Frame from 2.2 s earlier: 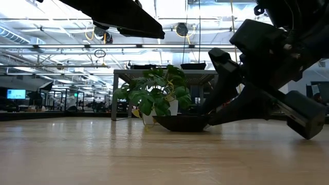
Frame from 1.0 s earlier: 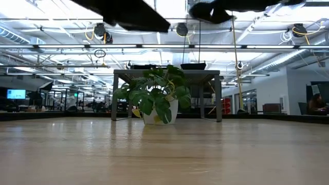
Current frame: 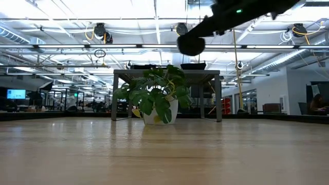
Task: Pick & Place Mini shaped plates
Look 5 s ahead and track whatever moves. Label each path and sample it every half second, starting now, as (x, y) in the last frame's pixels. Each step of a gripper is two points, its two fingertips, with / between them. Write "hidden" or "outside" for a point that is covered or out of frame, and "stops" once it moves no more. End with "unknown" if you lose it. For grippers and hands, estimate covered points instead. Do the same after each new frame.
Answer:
small black plate: (191, 44) (177, 55) (168, 64) (167, 67) (167, 67) (167, 67) (167, 67) (166, 67) (166, 67) (167, 64) (167, 61)
robot's right gripper: (189, 34)/(189, 34) (167, 43)/(167, 43) (167, 52)/(167, 52) (162, 41)/(167, 44) (180, 26)/(182, 28) (176, 60)/(177, 54) (176, 62)/(177, 57) (174, 63)/(175, 59) (174, 64)/(175, 63) (175, 63)/(175, 63) (172, 56)/(172, 56)

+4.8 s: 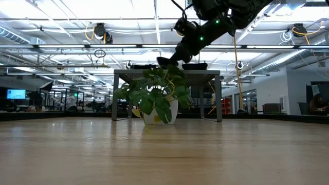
robot's right gripper: (173, 58)/(173, 58) (171, 51)/(171, 51) (170, 48)/(170, 48) (172, 47)/(173, 48) (165, 38)/(169, 42) (165, 31)/(169, 34) (191, 22)/(193, 25) (212, 28)/(213, 32) (220, 43)/(219, 46) (229, 57)/(228, 60) (228, 62)/(228, 64)

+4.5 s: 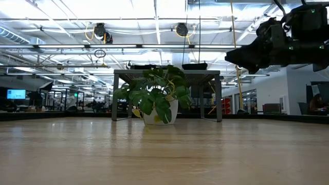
robot's left gripper: outside outside outside outside (104, 17)/(107, 10) (86, 27)/(85, 20) (85, 41)/(84, 34) (85, 45)/(85, 39) stops

